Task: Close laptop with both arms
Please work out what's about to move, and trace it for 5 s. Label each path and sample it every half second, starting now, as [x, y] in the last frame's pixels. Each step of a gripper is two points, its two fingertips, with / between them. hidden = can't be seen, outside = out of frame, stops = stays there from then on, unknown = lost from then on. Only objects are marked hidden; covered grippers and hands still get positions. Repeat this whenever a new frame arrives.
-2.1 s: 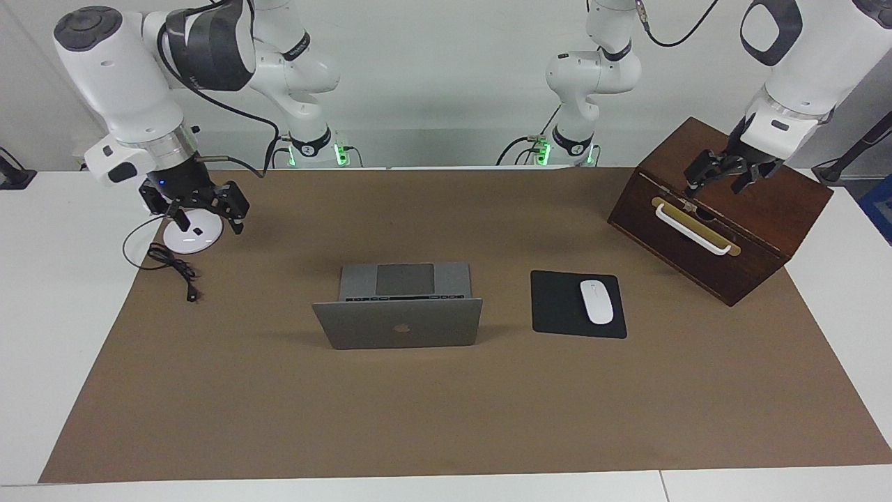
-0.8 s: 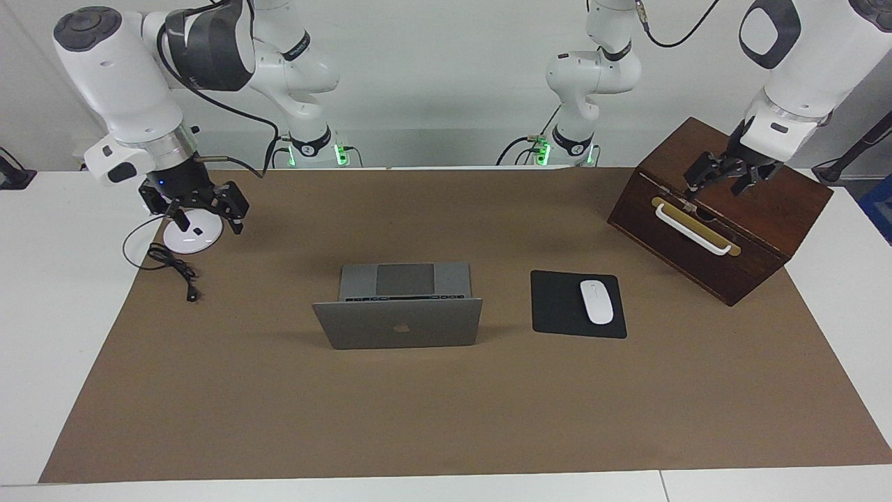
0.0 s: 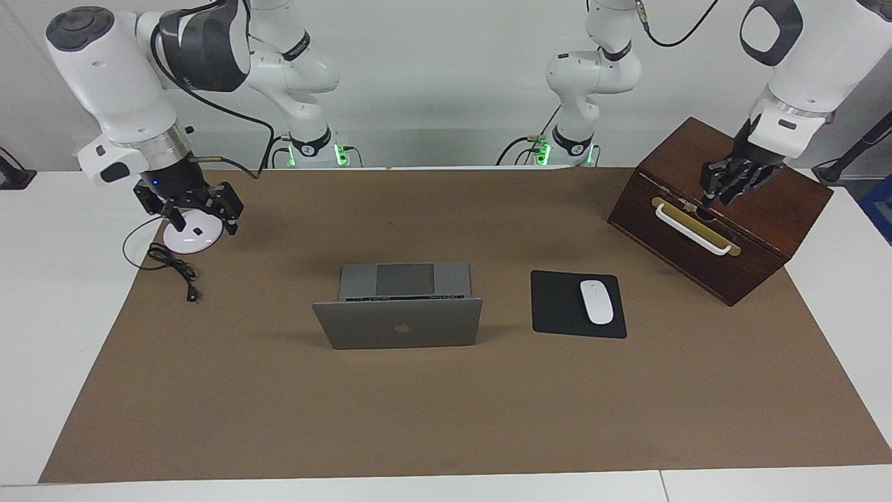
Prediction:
robot's left gripper: [707, 203]/[726, 201] [719, 207]/[720, 207] [694, 222]/[694, 222] [632, 238]/[632, 238] [584, 240]/[584, 240] [521, 243]/[521, 243] [487, 256]/[487, 256] [474, 269]/[474, 269] [463, 279]/[463, 279] [456, 276]/[456, 276] [455, 275]/[456, 275]
robot's right gripper: [183, 229]/[232, 232] [199, 237]/[214, 238] [189, 301]/[189, 301] [271, 359]/[271, 359] [321, 354]/[322, 354] [325, 353]/[325, 353] [328, 352]/[329, 352] [335, 350]/[335, 350] [340, 348]/[341, 349] [359, 342]/[359, 343] [394, 330]/[394, 330]

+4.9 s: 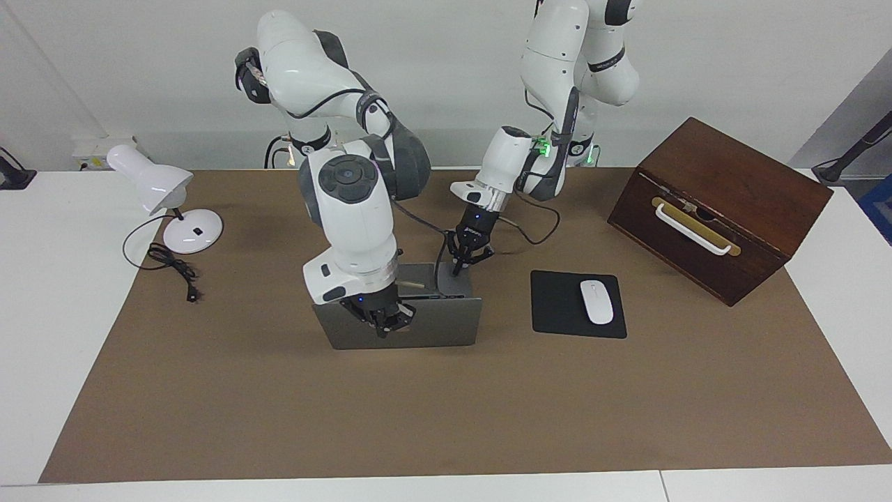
robot's right gripper: [383, 334]/[383, 334] [406, 324]/[406, 324] [401, 319]/[402, 319] [403, 306]/[403, 306] [396, 302]/[396, 302] [392, 305]/[393, 305] [392, 307]/[392, 307] [392, 307]/[392, 307] [392, 307]/[392, 307] [368, 294]/[368, 294] [221, 253]/[231, 253]

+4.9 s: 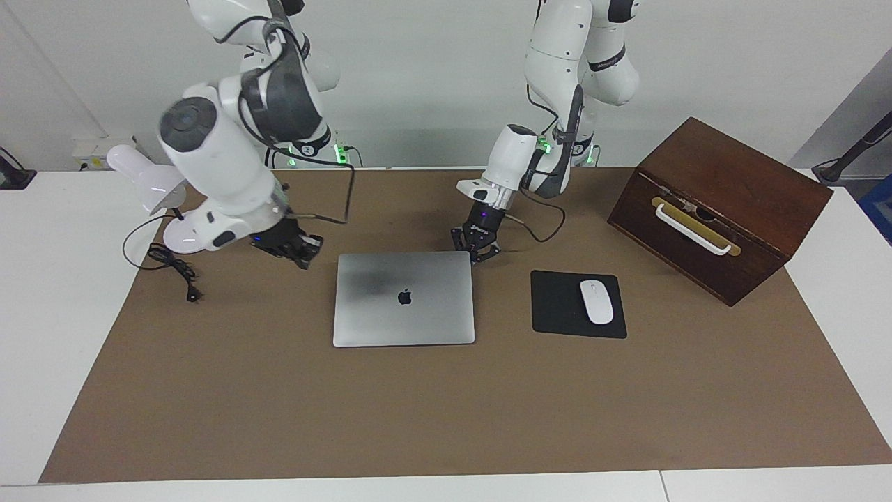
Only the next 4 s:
robot's left gripper: [465, 274]/[465, 274] [476, 264]/[476, 264] [487, 245]/[487, 245] [514, 238]/[514, 238] [565, 232]/[587, 235] [624, 227]/[665, 230] [673, 213]/[716, 212] [687, 203]/[732, 202] [677, 203]/[720, 201]
robot's right gripper: [249, 255]/[252, 255] [160, 246]/[203, 244] [151, 247]/[201, 245] [173, 240]/[221, 241] [206, 235]/[255, 237] stops

